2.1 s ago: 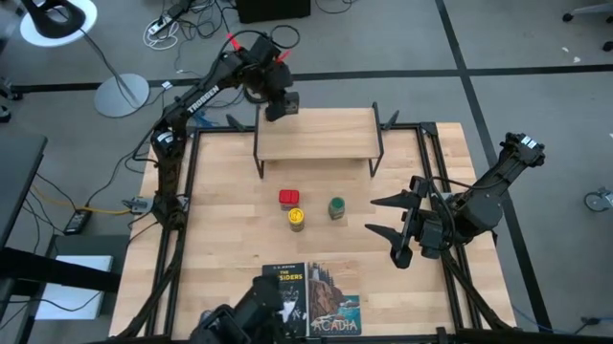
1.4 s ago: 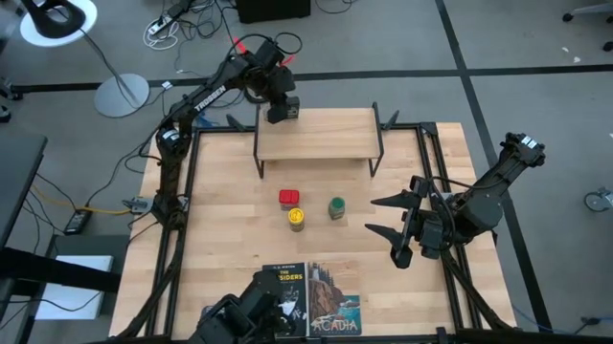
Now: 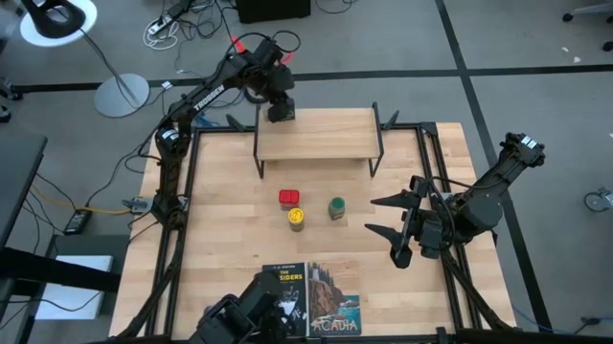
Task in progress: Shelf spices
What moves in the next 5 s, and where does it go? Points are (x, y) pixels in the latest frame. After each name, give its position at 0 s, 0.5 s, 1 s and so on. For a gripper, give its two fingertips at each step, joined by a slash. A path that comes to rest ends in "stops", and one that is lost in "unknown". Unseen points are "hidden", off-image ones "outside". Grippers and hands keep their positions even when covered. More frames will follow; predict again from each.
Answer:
robot's left gripper: (288, 98)/(290, 109) (292, 99)/(294, 110) (295, 100)/(296, 109) (293, 100)/(295, 108) (294, 99)/(295, 109) (295, 96)/(297, 107) (303, 84)/(306, 96) (327, 125)/(326, 138) (357, 197)/(356, 211) (359, 237)/(359, 250) (292, 211)/(296, 223)
robot's right gripper: (366, 225)/(372, 203) (365, 222)/(371, 200) (365, 222)/(371, 200) (365, 223)/(371, 200) (365, 223)/(371, 200) (365, 223)/(371, 200) (365, 223)/(371, 200) (365, 222)/(371, 200) (373, 234)/(378, 211) (377, 234)/(382, 211) (376, 224)/(383, 202)

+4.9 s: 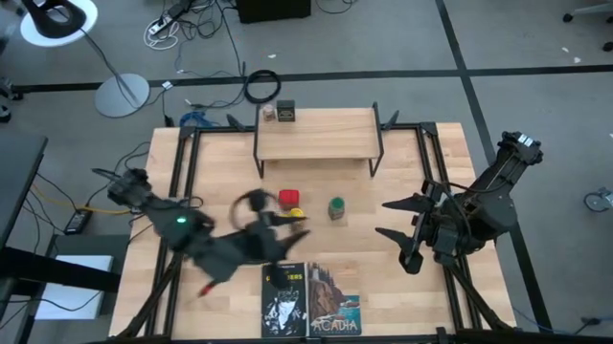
red-lidded spice tin: (289, 200) (289, 200) (289, 200) (289, 200) (289, 200) (289, 200) (289, 200) (289, 200) (291, 199) (297, 181) (304, 153)
robot's left gripper: (308, 217)/(311, 229) (278, 208)/(284, 216) (289, 213)/(294, 221) (276, 184)/(281, 192) (274, 189)/(277, 197) (281, 187)/(284, 201) (283, 189)/(285, 206) (286, 188)/(288, 205) (290, 192)/(291, 205) (293, 182)/(294, 195) (305, 151)/(307, 165)
robot's right gripper: (377, 229)/(384, 206) (357, 207)/(361, 188) (324, 217)/(325, 200) (310, 224)/(313, 204) (307, 211)/(312, 192) (314, 202)/(319, 183) (315, 204)/(319, 185) (315, 204)/(319, 185) (315, 204)/(319, 185) (315, 204)/(320, 186) (323, 207)/(327, 187)

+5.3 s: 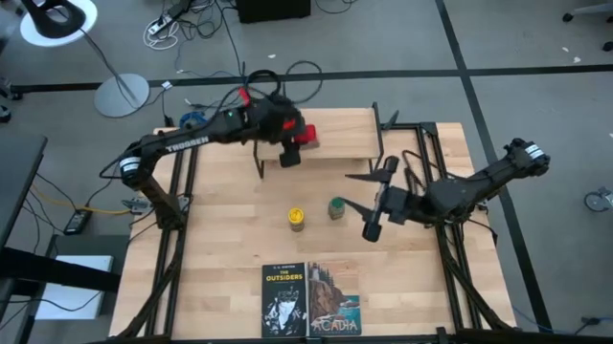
red-lidded spice tin: (307, 137) (313, 121) (312, 110) (310, 109) (310, 112) stops
robot's left gripper: (305, 128)/(307, 142) (313, 111)/(316, 124) (308, 100)/(311, 111) (308, 100)/(310, 111) (309, 102)/(311, 115) (312, 106)/(315, 119) (312, 105)/(315, 119) (317, 100)/(320, 115) (314, 112)/(315, 118) stops

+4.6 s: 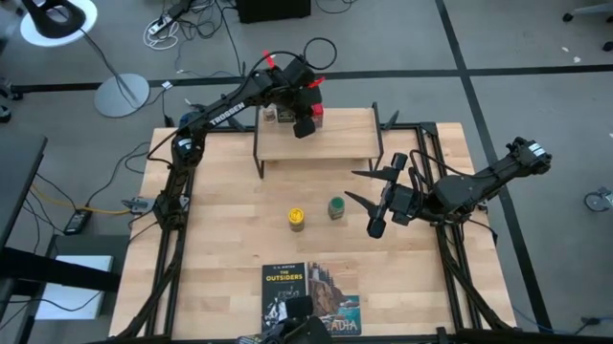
robot's left gripper: (312, 112)/(312, 115) (311, 119)/(311, 121) (305, 118)/(305, 118) (305, 116)/(305, 116) (303, 114)/(303, 114) (307, 118)/(308, 118) (315, 126)/(315, 126) (317, 125)/(317, 125) (318, 121)/(318, 121) (316, 121)/(316, 121) (329, 129)/(329, 129)

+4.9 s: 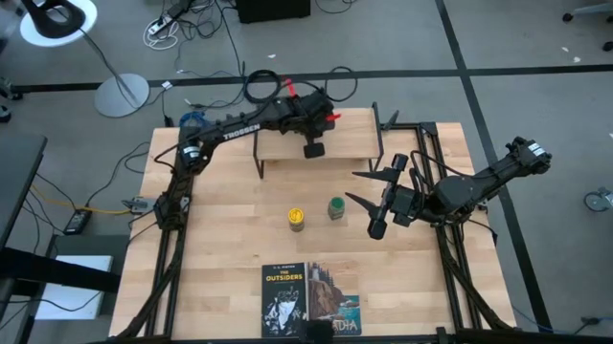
green-lidded spice jar: (336, 208) (336, 208) (336, 208) (336, 208) (336, 208) (336, 208) (336, 208) (335, 208) (334, 208) (333, 205) (333, 193)
robot's left gripper: (321, 129)/(321, 129) (324, 104)/(324, 104) (280, 132)/(280, 132) (277, 184)/(277, 184) (268, 196)/(268, 196) (265, 196)/(265, 196) (265, 194)/(265, 194) stops
robot's right gripper: (346, 193)/(352, 173) (352, 200)/(358, 181) (351, 210)/(356, 190) (337, 217)/(341, 198) (323, 216)/(333, 200) (335, 215)/(349, 204) (335, 211)/(349, 200) (328, 205)/(342, 195) (328, 206)/(341, 197) (330, 206)/(339, 199) (329, 196)/(339, 188)

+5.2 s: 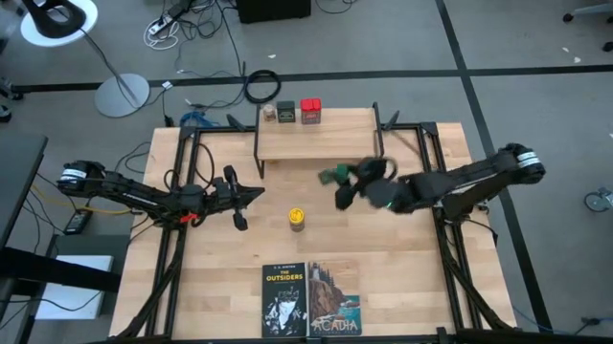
green-lidded spice jar: (333, 175) (339, 124) (342, 103) (343, 101) (343, 101) (342, 102) (339, 104) (332, 109) stops
robot's right gripper: (332, 173)/(342, 165) (343, 114)/(355, 108) (333, 93)/(346, 89) (336, 94)/(348, 90) (336, 97)/(348, 94) (335, 98)/(347, 94) (333, 101)/(345, 98) (328, 103)/(339, 100) (323, 106)/(341, 100) (327, 96)/(345, 89) (317, 144)/(333, 130)

